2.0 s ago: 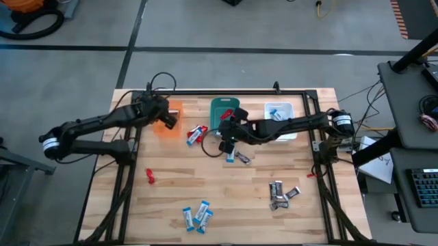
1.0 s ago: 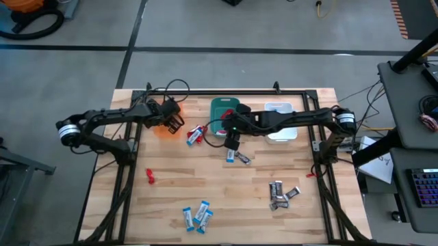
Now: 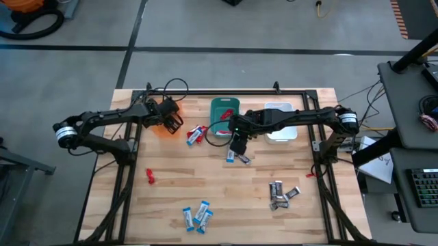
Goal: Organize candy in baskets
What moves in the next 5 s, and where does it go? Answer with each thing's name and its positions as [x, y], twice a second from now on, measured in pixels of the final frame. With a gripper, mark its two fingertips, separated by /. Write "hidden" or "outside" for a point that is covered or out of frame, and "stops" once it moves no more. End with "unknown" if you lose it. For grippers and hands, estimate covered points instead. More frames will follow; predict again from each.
dark brown candy bar: [279, 189] [279, 189] [279, 189] [279, 189] [279, 189] [279, 189] [279, 189] [280, 189] hidden [251, 162] [229, 153]
robot's left gripper: [165, 114]/[170, 119] [169, 104]/[175, 111] [192, 113]/[195, 121] [195, 121]/[196, 129] [195, 121]/[196, 129] [195, 121]/[196, 130] [195, 121]/[196, 129] [195, 121]/[196, 129] [196, 123]/[197, 132] [198, 128]/[198, 136] [207, 136]/[204, 145]
robot's right gripper: [236, 138]/[239, 132] [244, 151]/[247, 145] [256, 169]/[260, 163] [268, 182]/[273, 177] [280, 190]/[285, 185] [278, 187]/[284, 183] [276, 189]/[282, 186] [277, 188]/[279, 187] [276, 182]/[276, 181] [248, 156]/[248, 156] [227, 150]/[227, 150]

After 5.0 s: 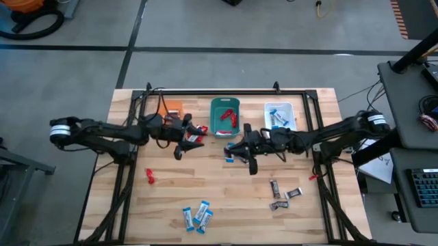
dark brown candy bar: [229, 153] [227, 154] [227, 154] [227, 154] [211, 134] hidden hidden hidden hidden [168, 118] [168, 118]
robot's left gripper: [207, 136]/[204, 145] [222, 147]/[218, 155] [228, 153]/[224, 159] [226, 155]/[226, 155] [218, 140]/[218, 141] [176, 118]/[177, 118] [168, 116]/[170, 117] [166, 115]/[170, 119] [164, 134]/[168, 137] [157, 161]/[163, 163] [148, 171]/[154, 172]
robot's right gripper: [227, 150]/[227, 150] [224, 151]/[224, 151] [224, 152]/[224, 151] [224, 152]/[224, 149] [230, 143]/[231, 136] [230, 144]/[231, 136] [230, 144]/[231, 136] [230, 145]/[232, 137] [231, 146]/[233, 138] [232, 154]/[232, 145] [233, 157]/[232, 149]

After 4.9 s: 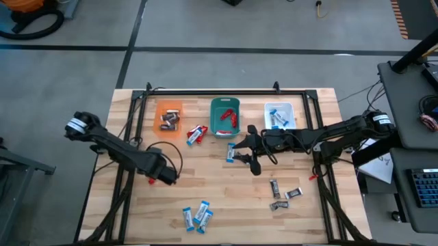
red wrapped candy: [150, 176] hidden hidden hidden hidden [204, 148] [215, 126] [222, 115] [226, 118] [229, 120] [229, 120]
robot's left gripper: [147, 170]/[153, 171] [149, 173]/[155, 175] [147, 177]/[153, 178] [151, 177]/[153, 178] [183, 163]/[184, 164] [205, 141]/[205, 143] [218, 114]/[219, 115] [222, 116]/[223, 118] [222, 117]/[224, 121] [218, 116]/[219, 121] [205, 133]/[206, 138]
robot's right gripper: [233, 157]/[232, 149] [233, 158]/[232, 150] [233, 159]/[232, 151] [233, 159]/[232, 151] [235, 159]/[234, 151] [238, 159]/[238, 151] [238, 160]/[238, 152] [238, 159]/[238, 152] [238, 159]/[238, 152] [238, 159]/[238, 152] [238, 154]/[243, 149]

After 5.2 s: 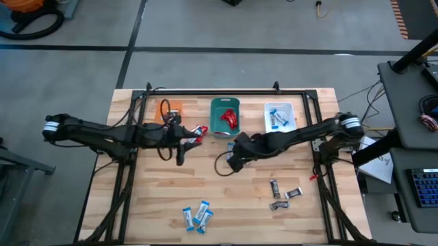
blue and white candy bar: [231, 152] hidden hidden hidden hidden hidden hidden hidden [220, 158] stops
robot's right gripper: [235, 157]/[241, 152] [231, 155]/[237, 151] [229, 152]/[236, 149] [225, 148]/[232, 146] [227, 152]/[233, 149] [227, 153]/[229, 152] [223, 153]/[225, 152] [222, 152]/[223, 152] [222, 160]/[225, 153] [220, 162]/[225, 154] [222, 161]/[224, 158]

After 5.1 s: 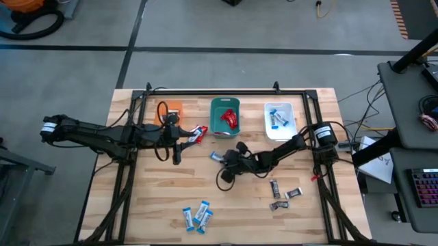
robot's left gripper: [196, 136]/[197, 142] [196, 136]/[197, 142] [196, 136]/[197, 142] [194, 145]/[195, 151] [202, 159]/[202, 159] [208, 162]/[208, 162] stops

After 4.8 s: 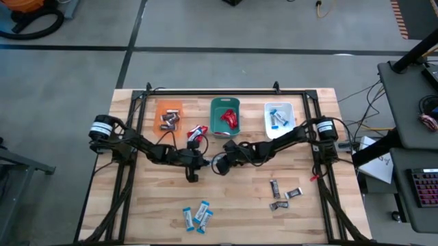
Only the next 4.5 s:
blue and white candy bar: [215, 162] [213, 163] [233, 145] hidden hidden hidden [282, 132] hidden [278, 134] [278, 134]
robot's left gripper: [209, 164]/[209, 164] [208, 159]/[208, 159] [200, 151]/[200, 151] [198, 147]/[198, 147] [198, 147]/[198, 147] [195, 144]/[195, 144] [197, 147]/[197, 147] stops
robot's right gripper: [219, 161]/[219, 161] [218, 160]/[218, 160] [239, 143]/[239, 142] [276, 122]/[276, 122] [288, 119]/[288, 119] [286, 120]/[289, 118] [281, 122]/[288, 118] [257, 137]/[262, 132] [245, 152]/[248, 145] [239, 162]/[243, 154]

